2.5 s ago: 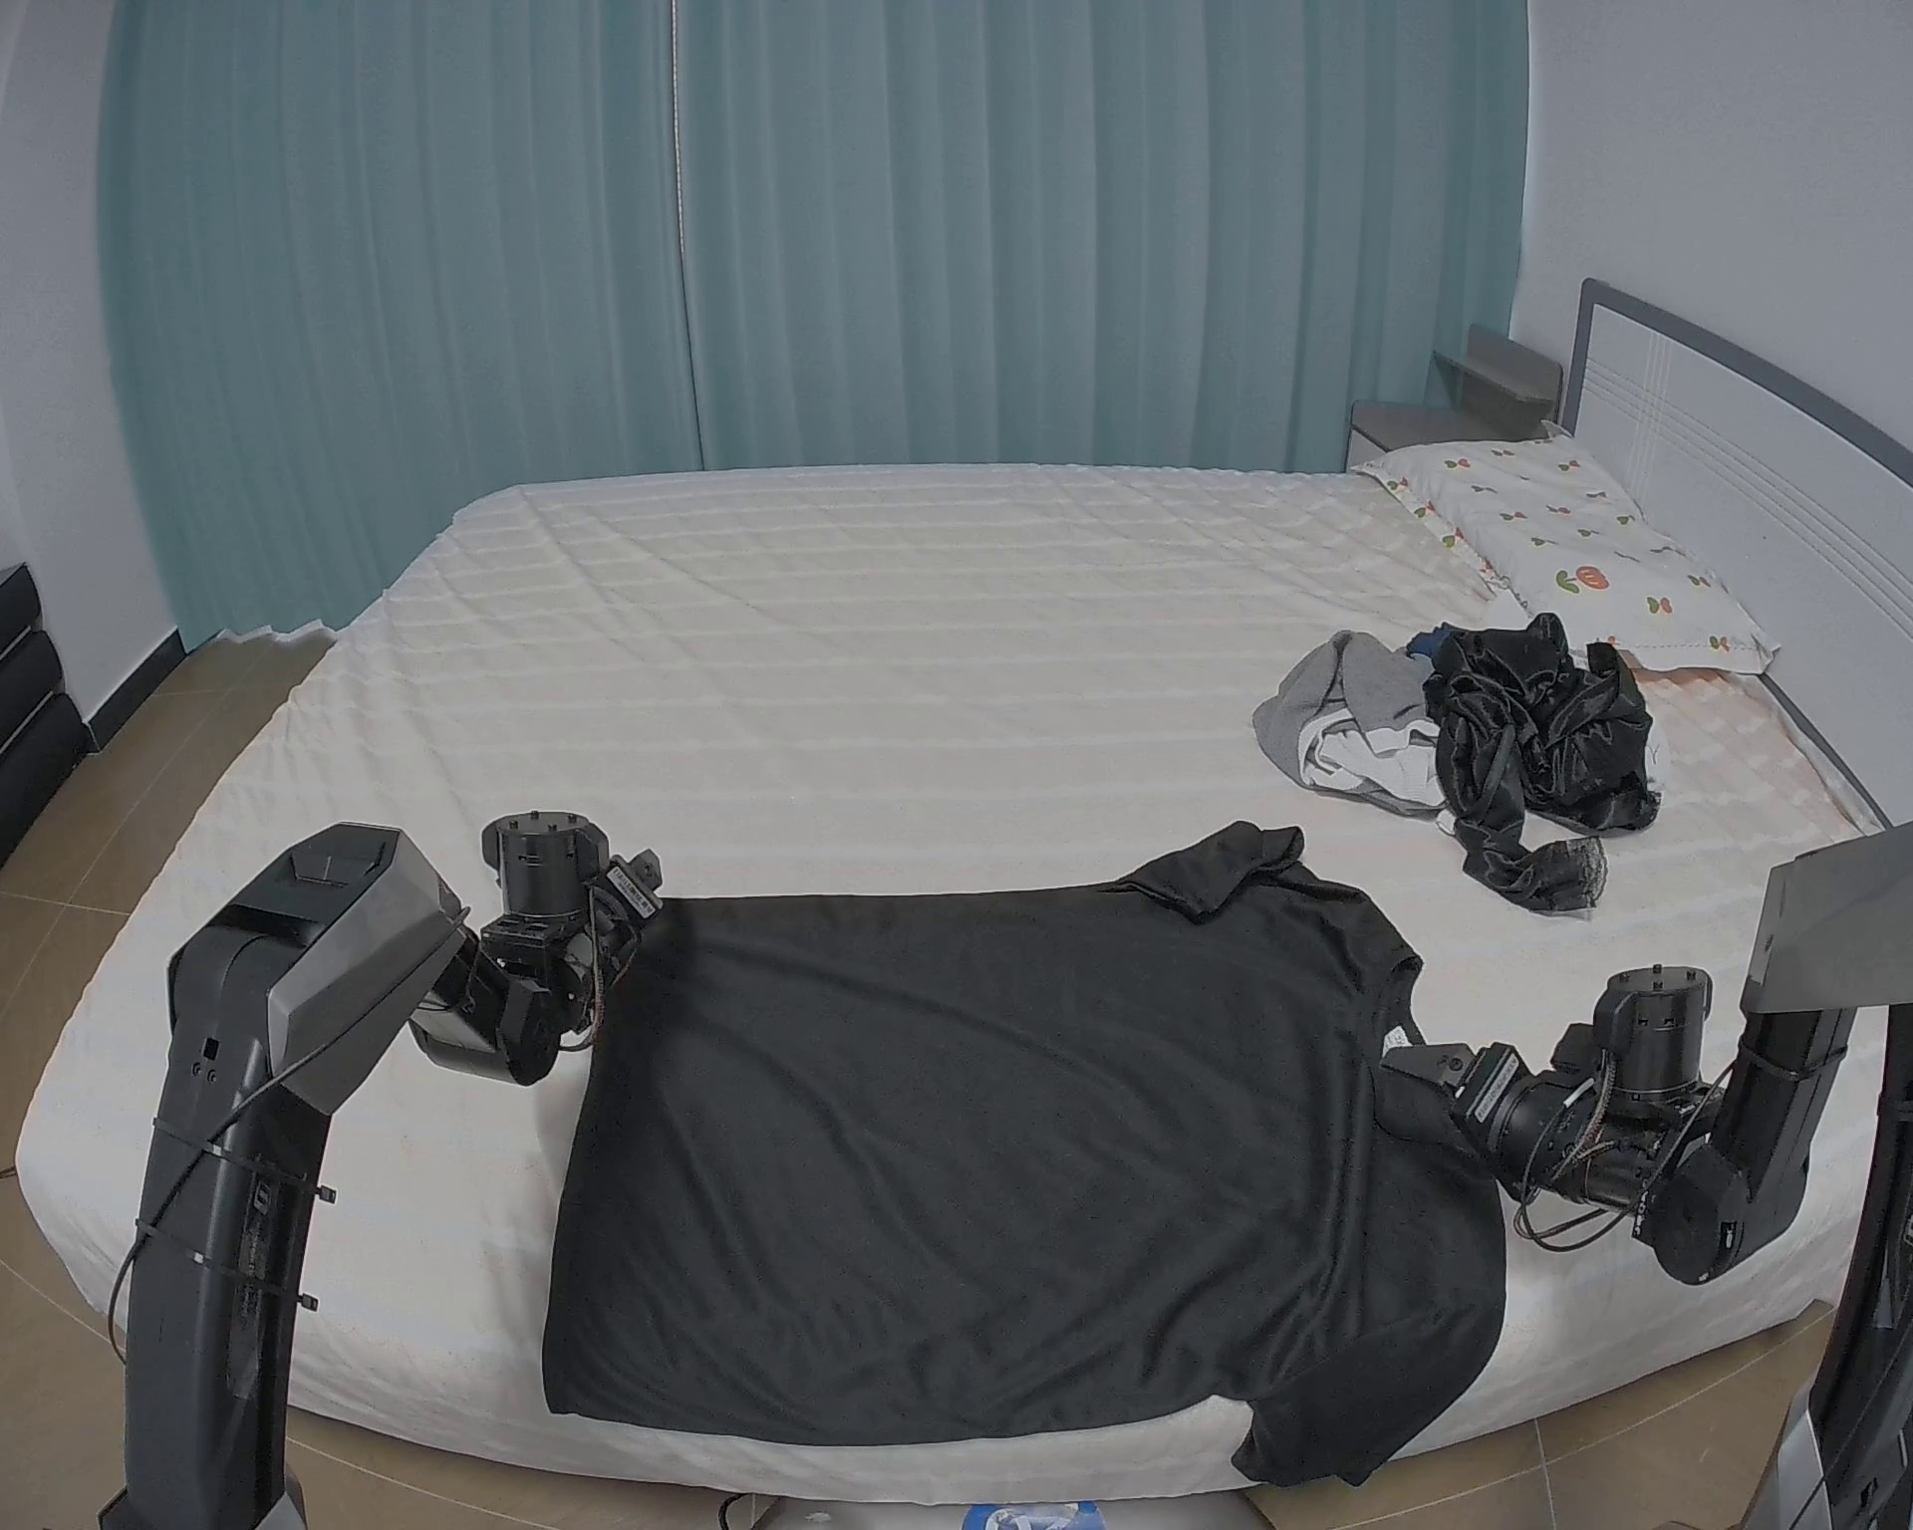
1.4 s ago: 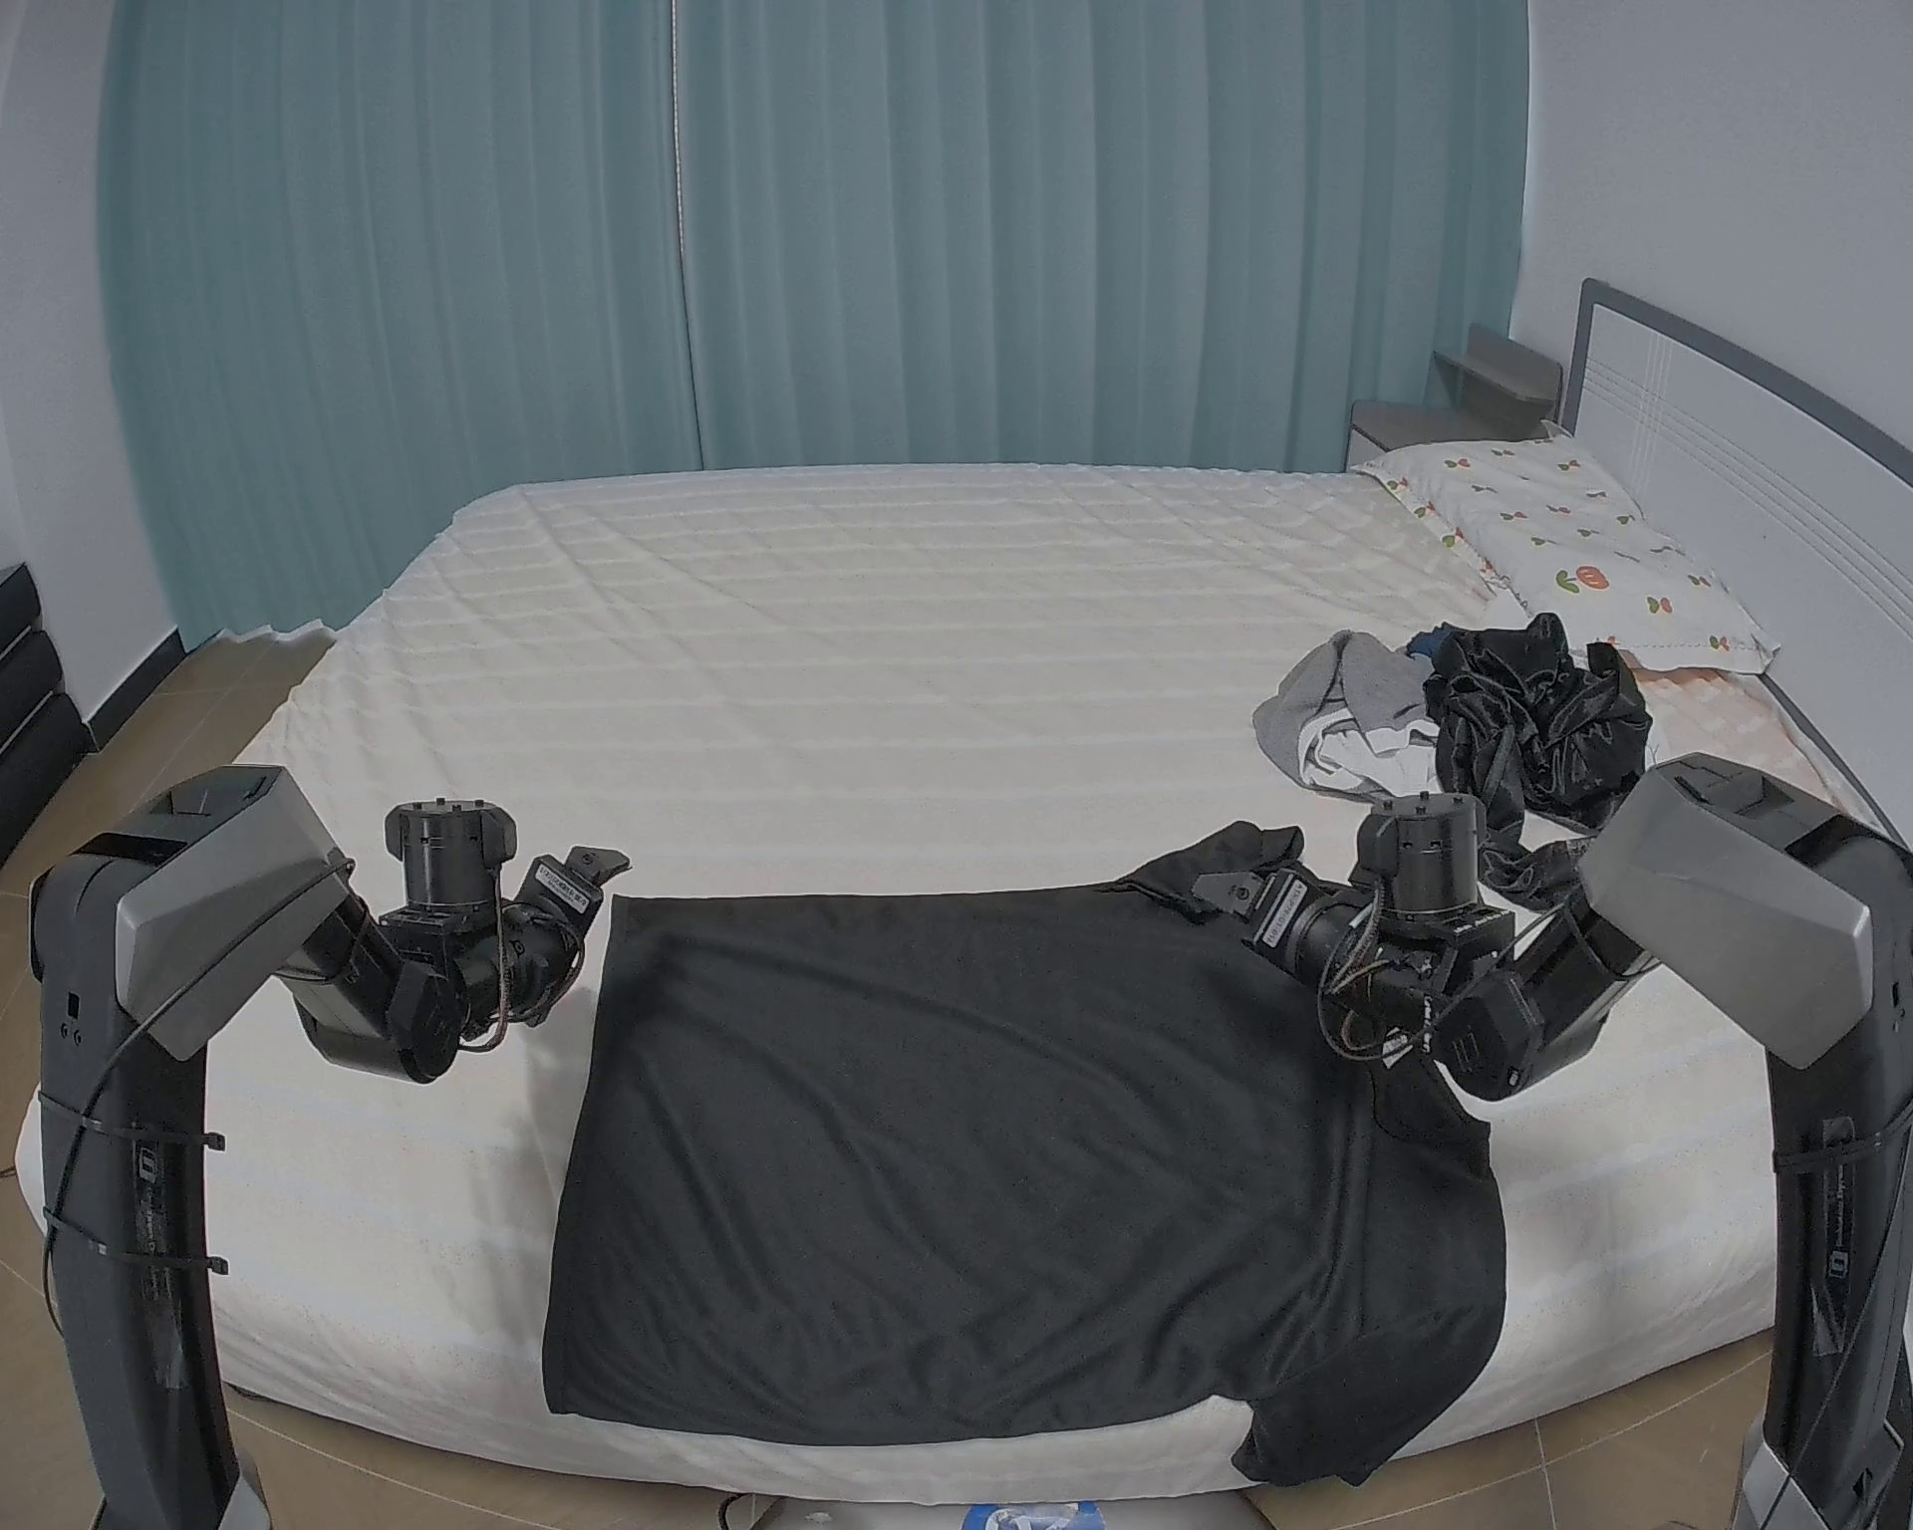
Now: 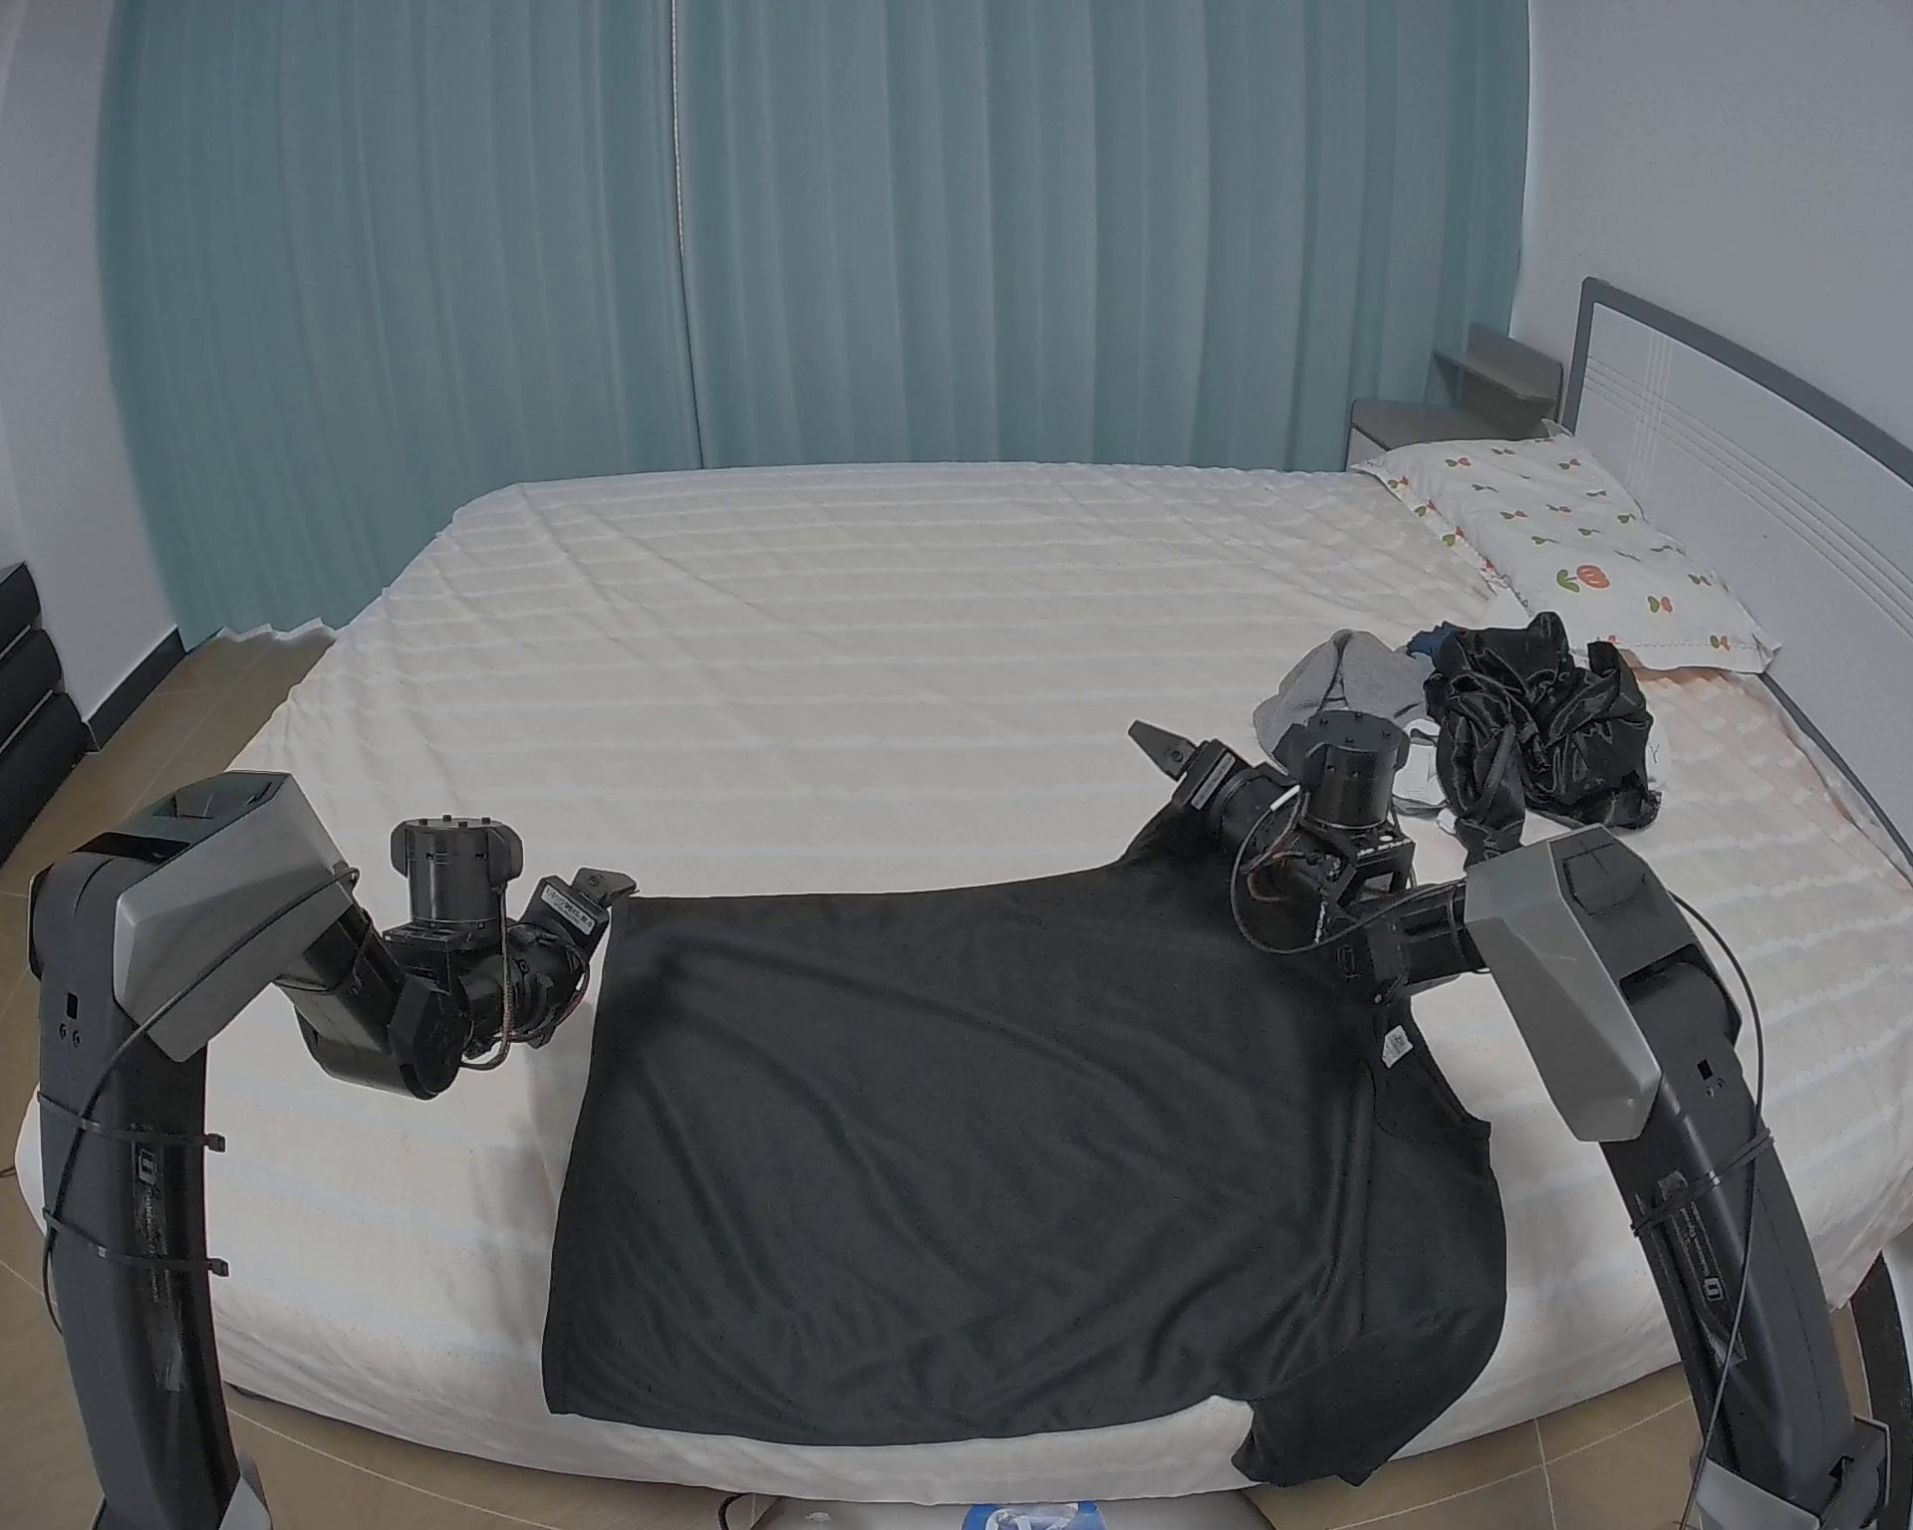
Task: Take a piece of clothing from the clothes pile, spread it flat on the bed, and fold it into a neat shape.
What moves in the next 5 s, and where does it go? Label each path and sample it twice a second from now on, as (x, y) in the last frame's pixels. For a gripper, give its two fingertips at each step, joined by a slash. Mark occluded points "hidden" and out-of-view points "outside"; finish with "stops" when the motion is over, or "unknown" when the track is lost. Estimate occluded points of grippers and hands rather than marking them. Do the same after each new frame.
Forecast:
robot's left gripper: (579, 988)/(632, 886) (579, 987)/(633, 885) (579, 988)/(633, 886) (585, 990)/(640, 889) (585, 991)/(640, 889) (585, 990)/(640, 889) (585, 989)/(641, 888) (577, 950)/(650, 864) (586, 925)/(676, 863) (608, 950)/(684, 899) (617, 907)/(622, 903)
robot's right gripper: (1155, 701)/(1224, 757) (1158, 721)/(1235, 766) (1249, 749)/(1328, 799) (1293, 794)/(1376, 830) (1290, 830)/(1372, 865) (1317, 861)/(1358, 878) (1354, 809)/(1358, 812) (1362, 842)/(1366, 844) (1366, 851)/(1371, 853) (1364, 853)/(1368, 855) (1375, 835)/(1380, 838)

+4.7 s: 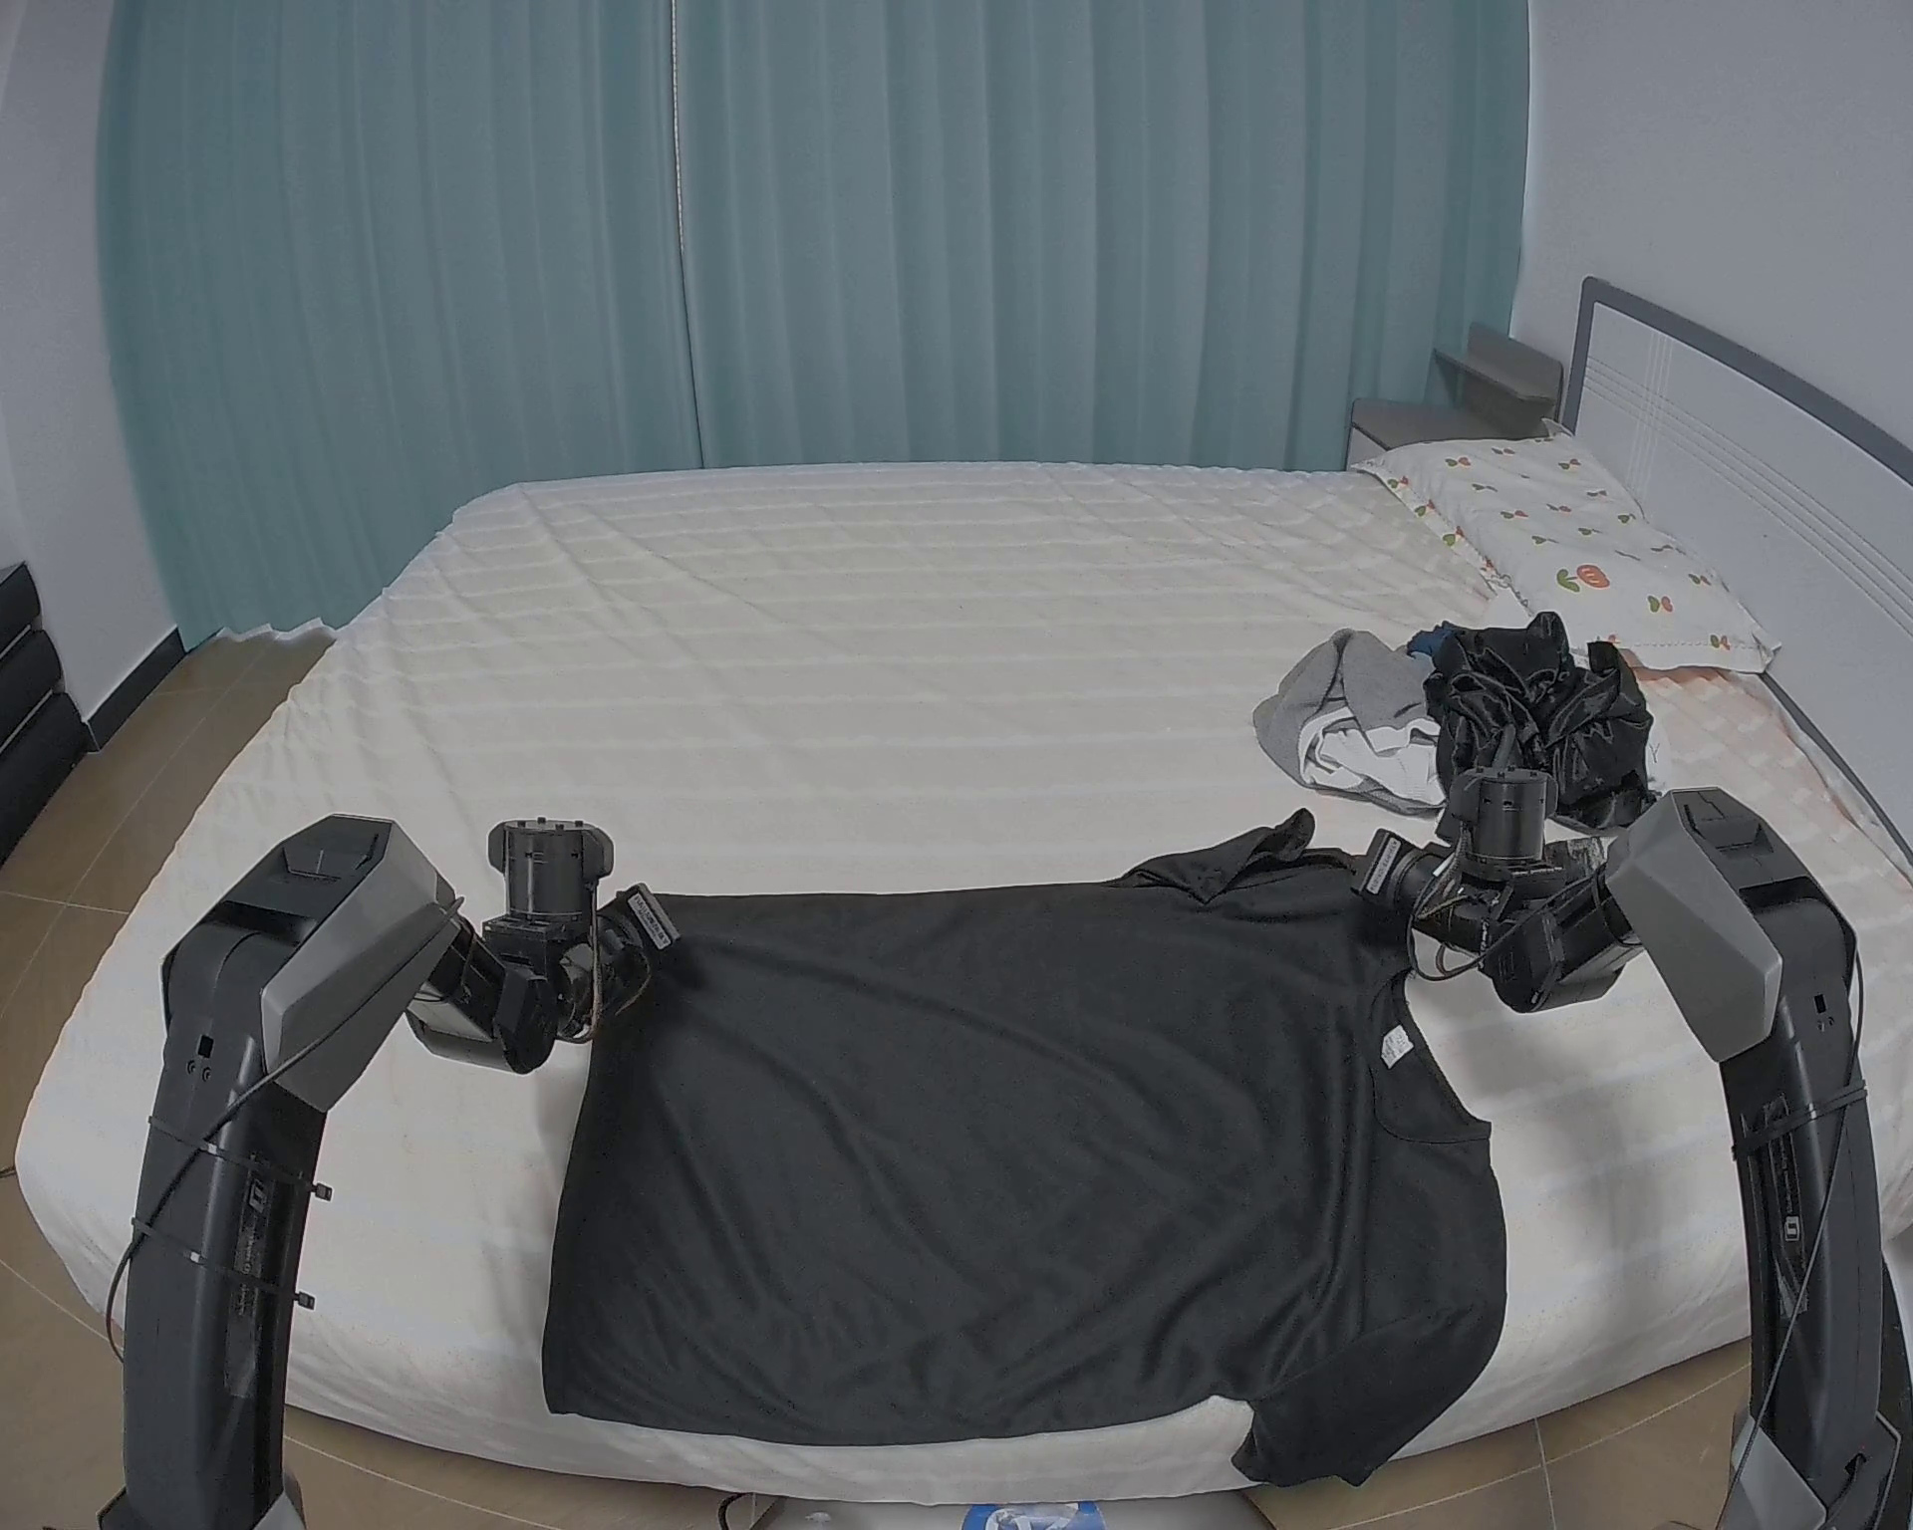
black T-shirt: (1034, 1153) (1031, 1137) (1028, 1128) (1028, 1137) (1028, 1151) (1026, 1148) (1030, 1152) (1031, 1146) (1034, 1073) (1037, 1036) (1037, 1031)
robot's left gripper: (630, 931)/(646, 921) (606, 878)/(611, 874) (588, 860)/(593, 856) (599, 876)/(604, 871) (563, 917)/(637, 840) (533, 917)/(611, 834) (527, 889)/(606, 808) (525, 1044)/(609, 961) (519, 1190)/(606, 1102) (549, 1196)/(637, 1117) (572, 1229)/(673, 1167)
robot's right gripper: (1368, 852)/(1372, 855) (1391, 813)/(1395, 815) (1398, 806)/(1402, 809) (1375, 804)/(1388, 813) (1358, 802)/(1432, 854) (1415, 865)/(1488, 926) (1418, 907)/(1489, 972) (1424, 975)/(1495, 1042) (1447, 1058)/(1512, 1134) (1448, 1079)/(1511, 1157) (1443, 1082)/(1508, 1159)

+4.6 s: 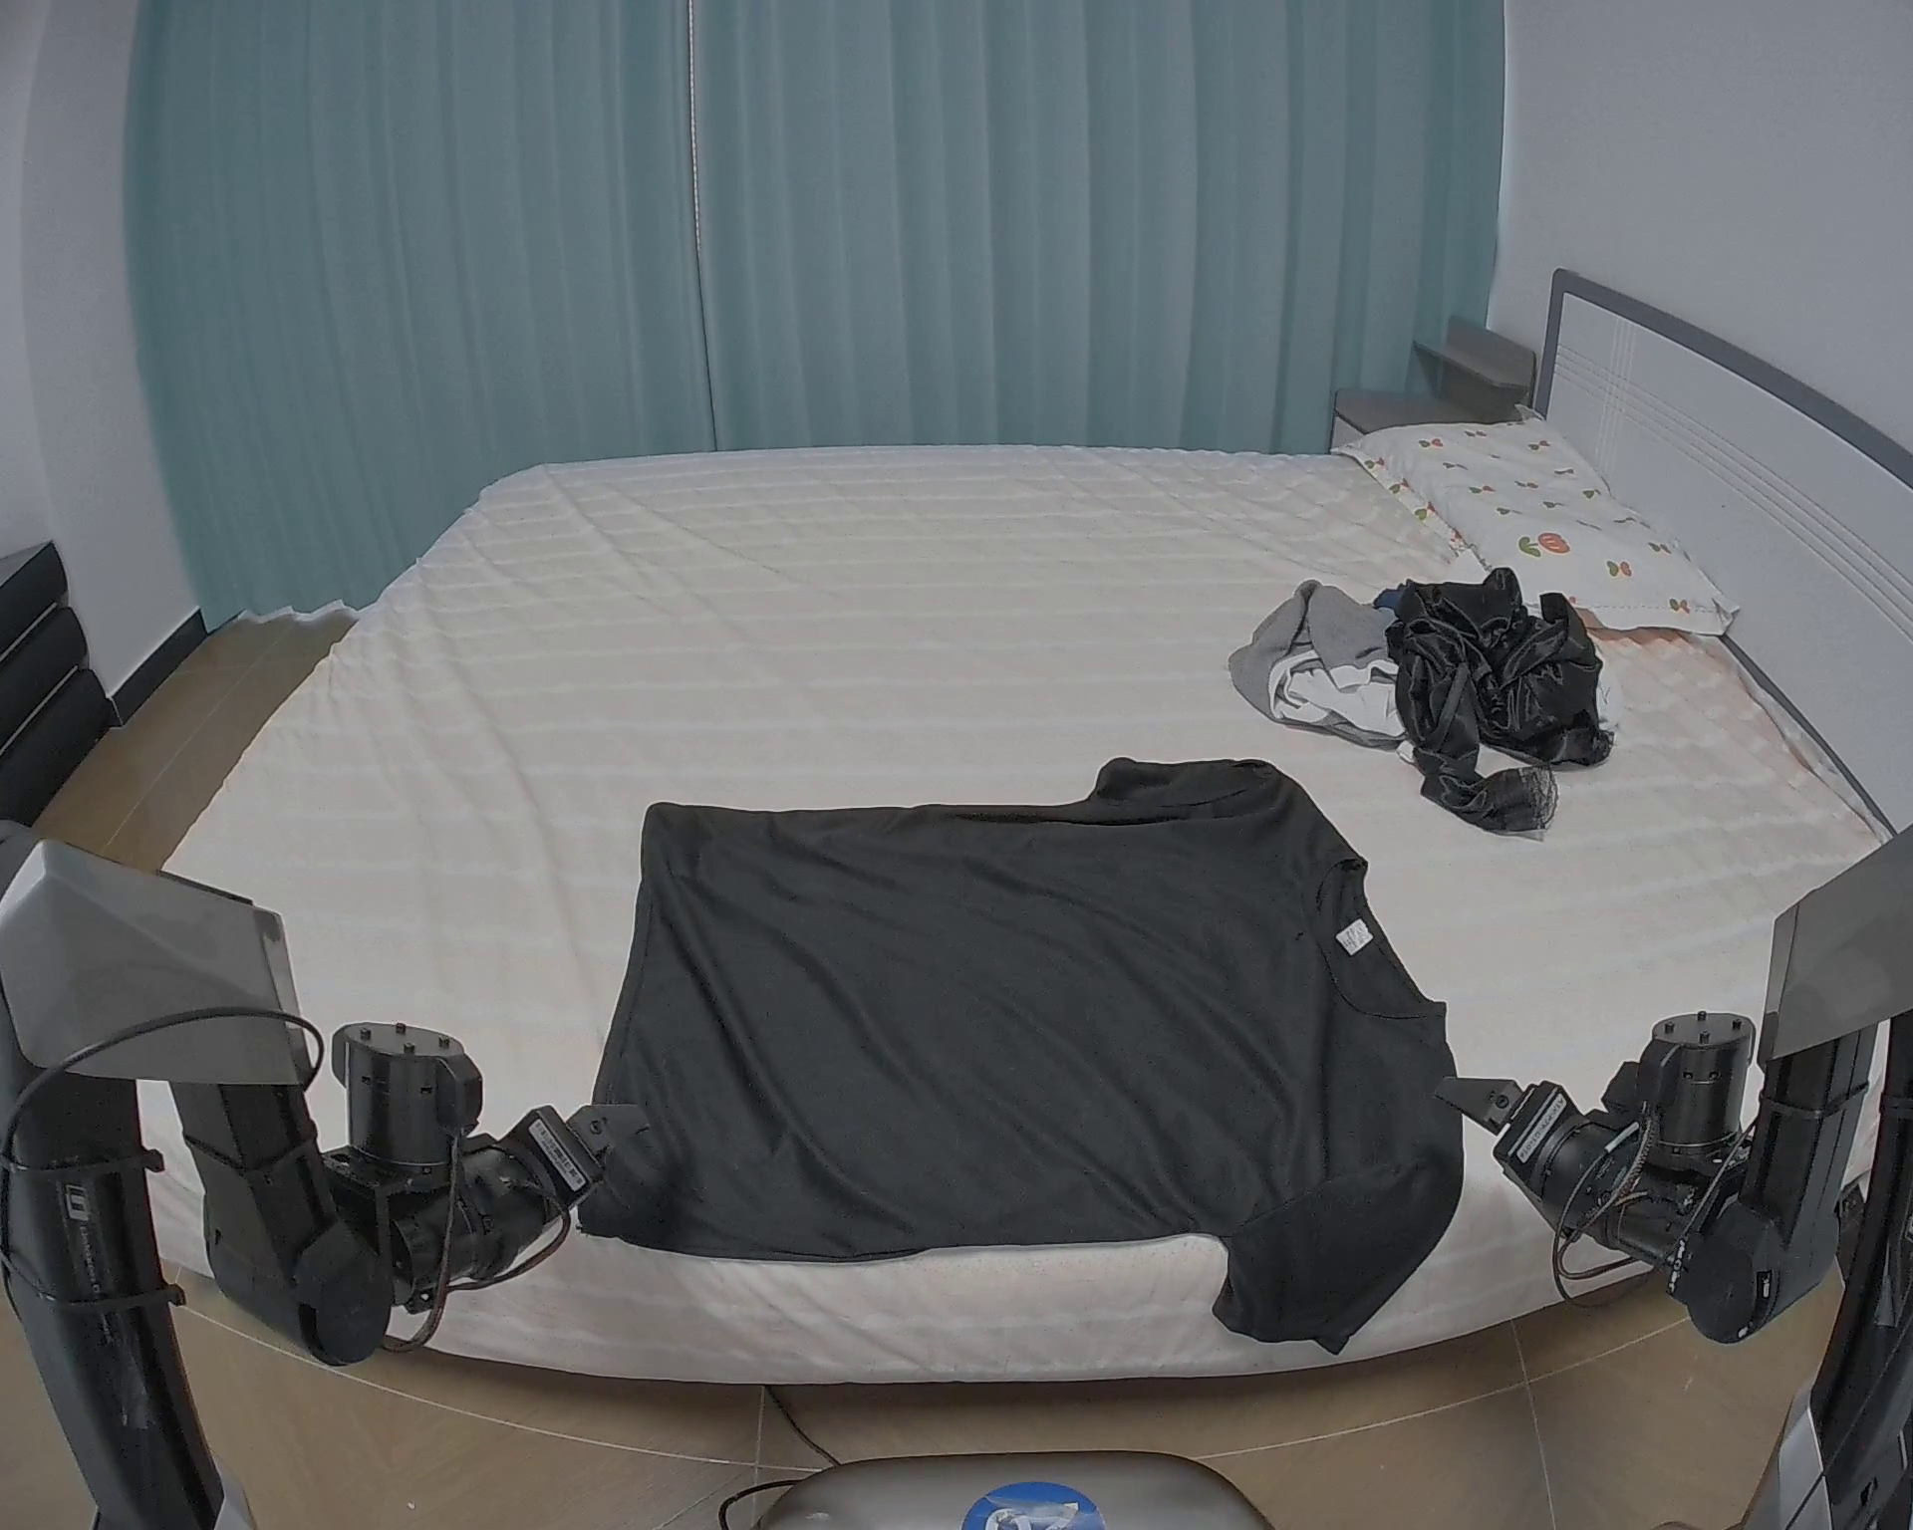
robot's left gripper: (557, 1202)/(647, 1126) (575, 1229)/(676, 1166) (595, 1209)/(602, 1205) (577, 1206)/(585, 1202) (573, 1206)/(581, 1202) (579, 1210)/(586, 1206) stops
robot's right gripper: (1447, 1080)/(1511, 1157) (1442, 1083)/(1506, 1159) (1439, 1088)/(1504, 1164) (1427, 1102)/(1496, 1173) (1393, 1086)/(1469, 1141) (1425, 1068)/(1429, 1071) (1422, 983)/(1426, 986) (1424, 1005)/(1494, 1062) (1404, 1098)/(1469, 1146) (1374, 1119)/(1440, 1164) (1372, 1110)/(1436, 1152)

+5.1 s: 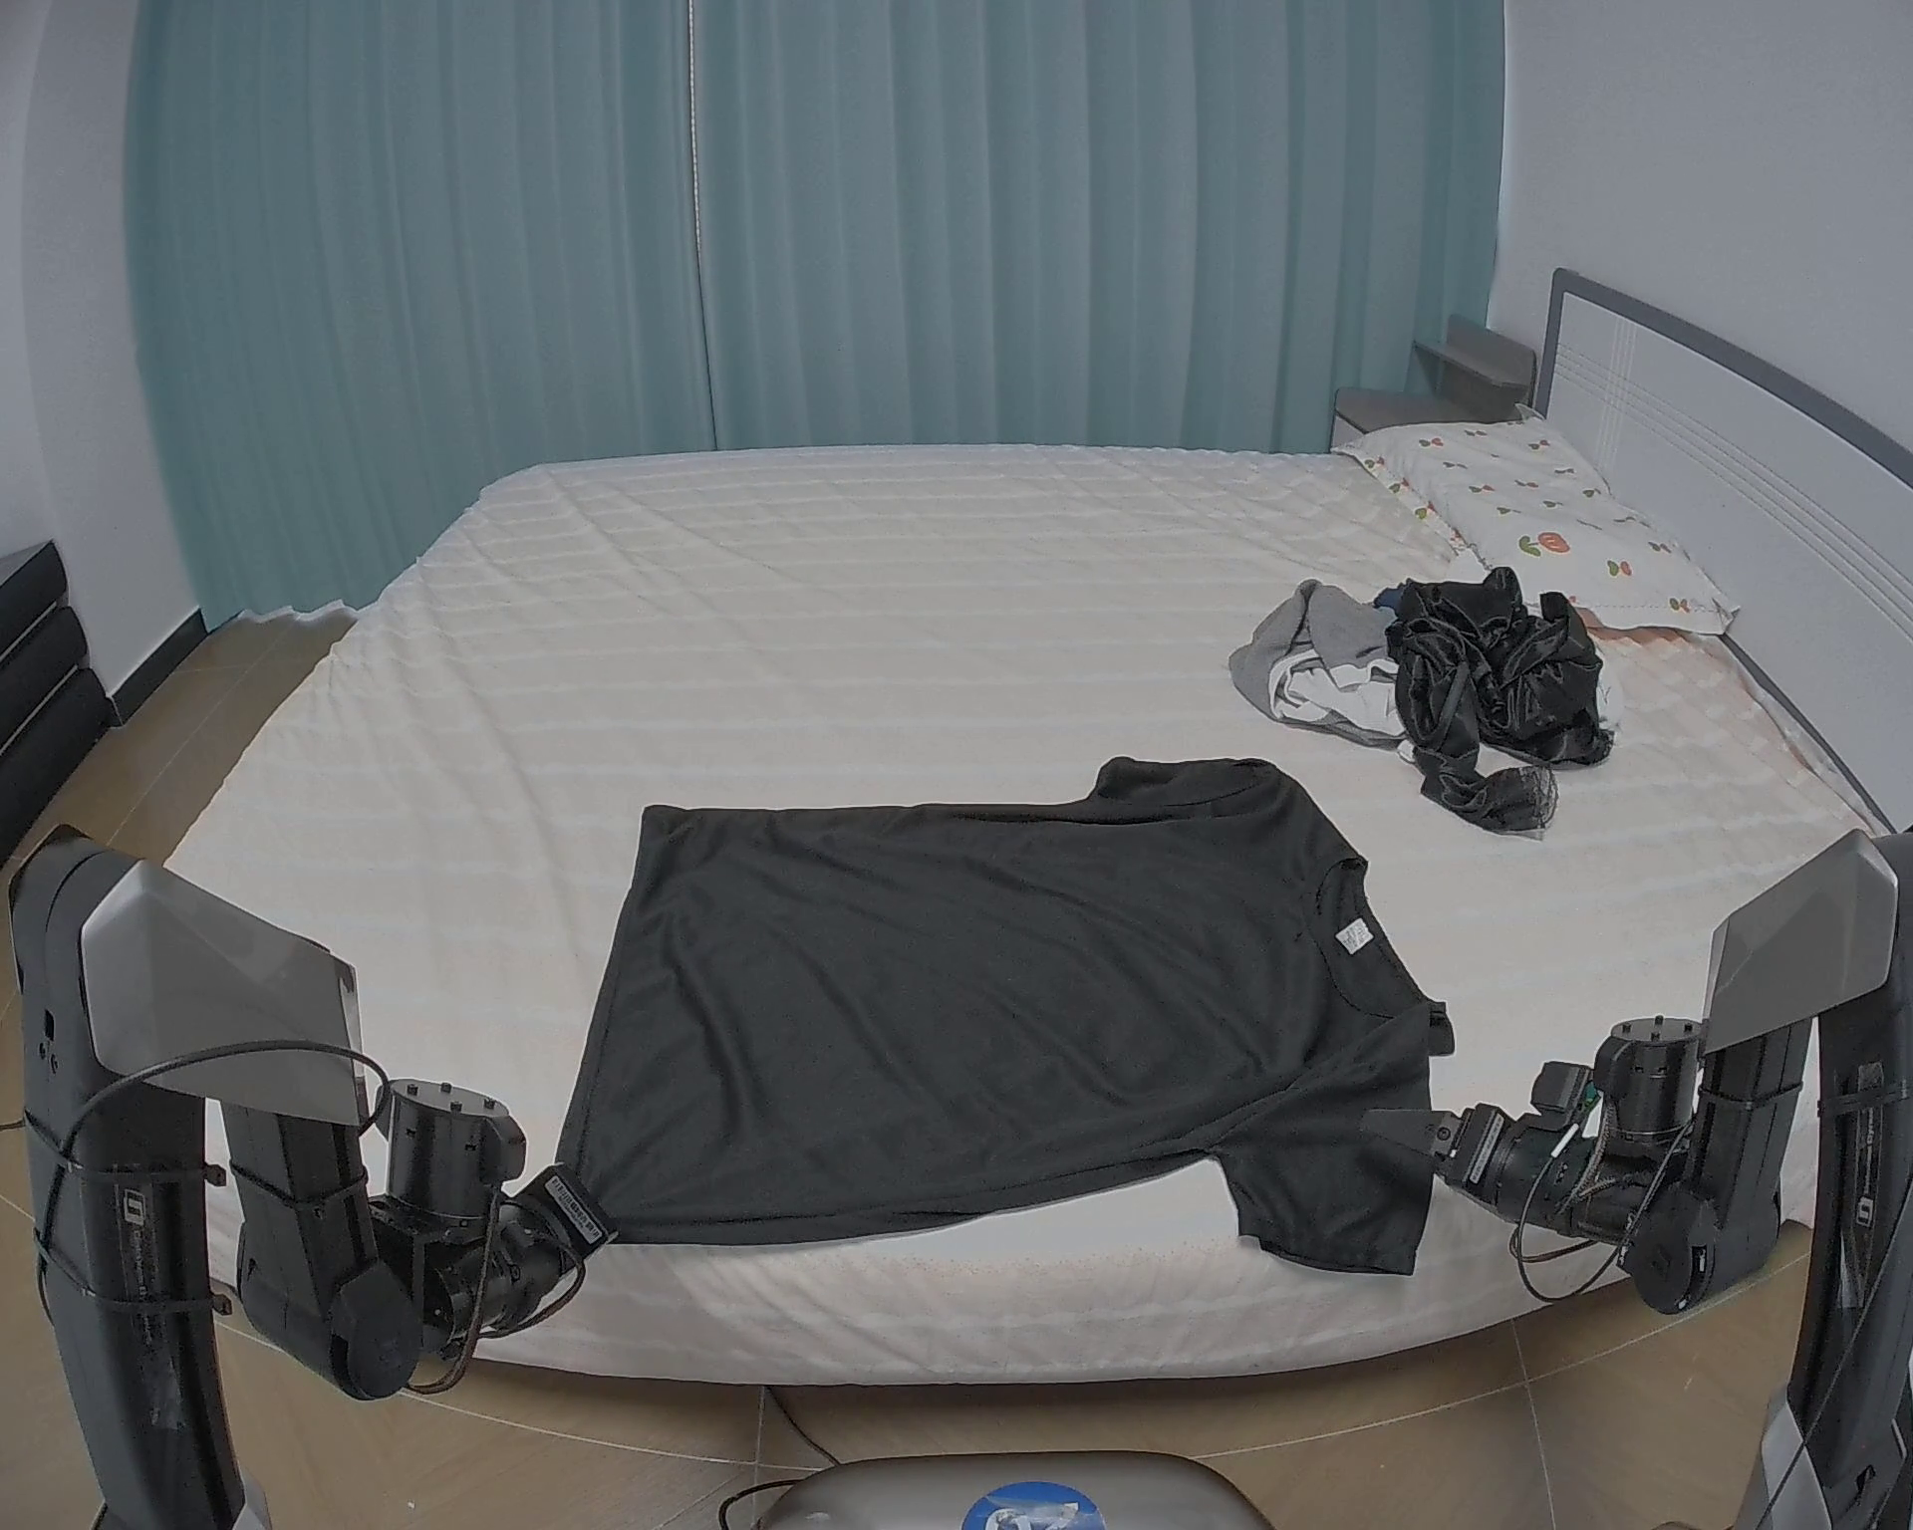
black T-shirt: (1010, 1007) (1010, 1007) (1013, 1007) (1026, 1018) (1031, 1029) (1028, 1049) (1025, 1058) (1034, 1043) (1034, 1070) (1031, 1064) (1031, 1081)
robot's left gripper: (588, 1219)/(594, 1214) (588, 1220)/(594, 1214) (587, 1218)/(594, 1213) (572, 1197)/(578, 1192) (545, 1221)/(553, 1217) (545, 1260)/(553, 1257) (565, 1288)/(573, 1286) (562, 1222)/(569, 1218) (558, 1169)/(565, 1164) (536, 1156)/(543, 1151) (522, 1167)/(529, 1161)
robot's right gripper: (1372, 1108)/(1436, 1150) (1367, 1105)/(1431, 1143) (1424, 1151)/(1428, 1153) (1467, 1213)/(1471, 1214) (1472, 1234)/(1476, 1235) (1482, 1262)/(1486, 1262) (1497, 1242)/(1502, 1242) (1510, 1160)/(1514, 1161) (1501, 1087)/(1504, 1089) (1519, 1049)/(1522, 1051) (1529, 1064)/(1533, 1066)

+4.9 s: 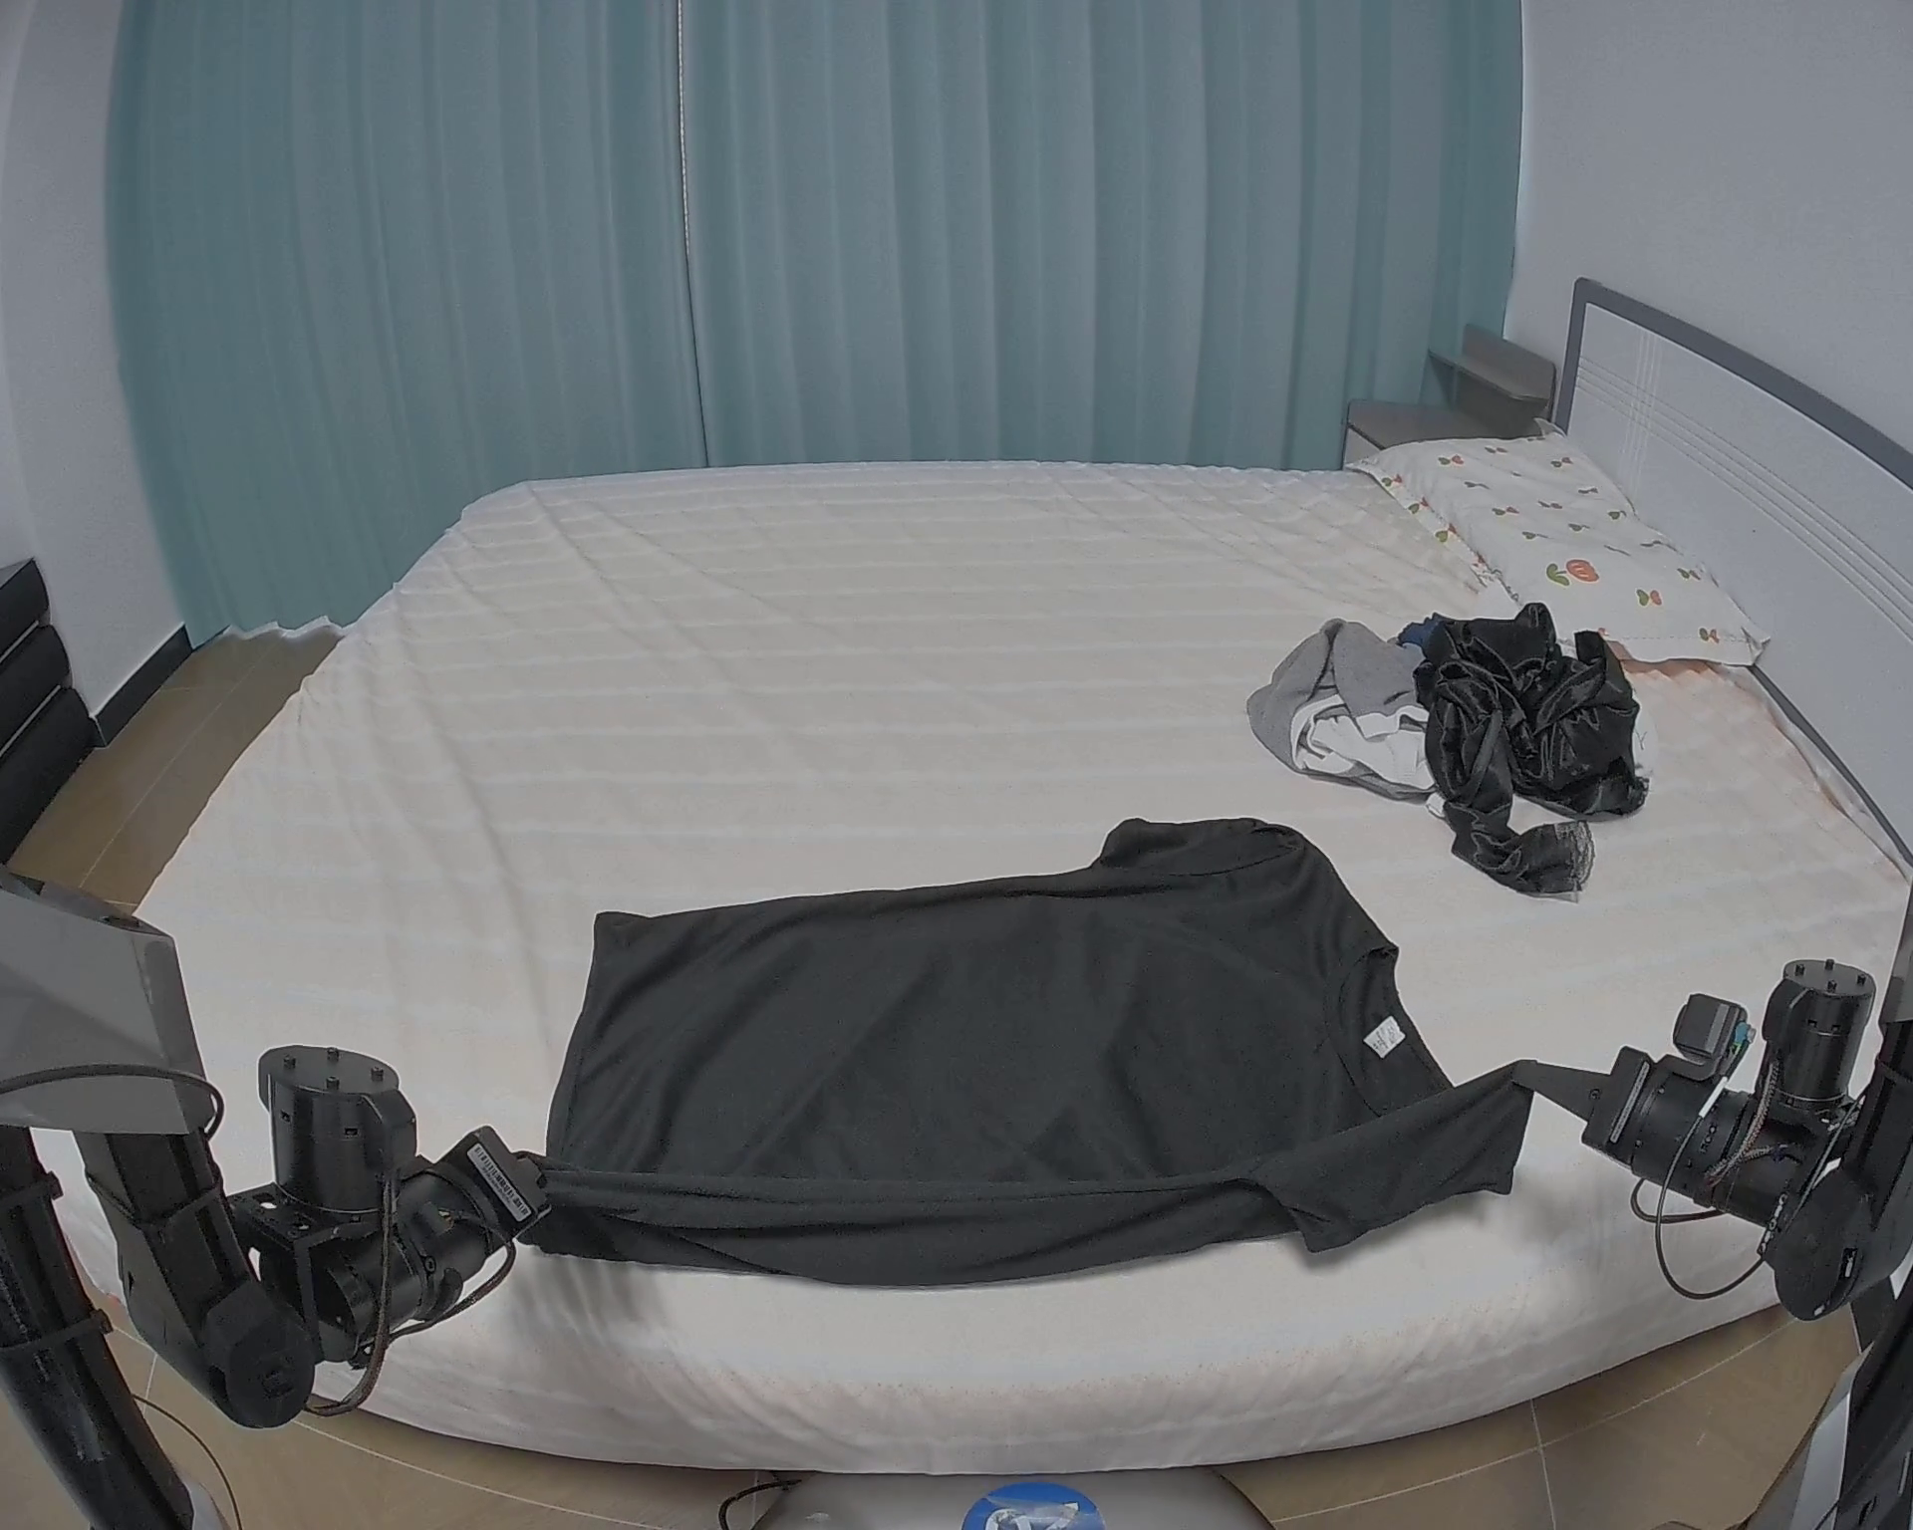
black T-shirt: (1031, 1076) (1029, 1101) (1030, 1113) (1029, 1116) (1026, 1111) (1022, 1101) stops
robot's left gripper: (524, 1172)/(531, 1167) (515, 1180)/(522, 1175) (508, 1212)/(516, 1207) (508, 1273)/(517, 1270) (532, 1199)/(541, 1196) (543, 1144)/(551, 1139) (558, 1141)/(565, 1137) (566, 1128)/(573, 1122) (525, 1163)/(610, 1091) (499, 1140)/(572, 1046) (512, 1132)/(592, 1046)
robot's right gripper: (1528, 1062)/(1531, 1064) (1530, 1086)/(1534, 1088) (1547, 1120)/(1550, 1122) (1584, 1158)/(1588, 1159) (1565, 1126)/(1568, 1128) (1488, 1074)/(1492, 1075) (1464, 1060)/(1468, 1061) (1445, 1041)/(1449, 1043) (1413, 1007)/(1474, 1049) (1399, 1003)/(1459, 1058) (1391, 1024)/(1454, 1089)

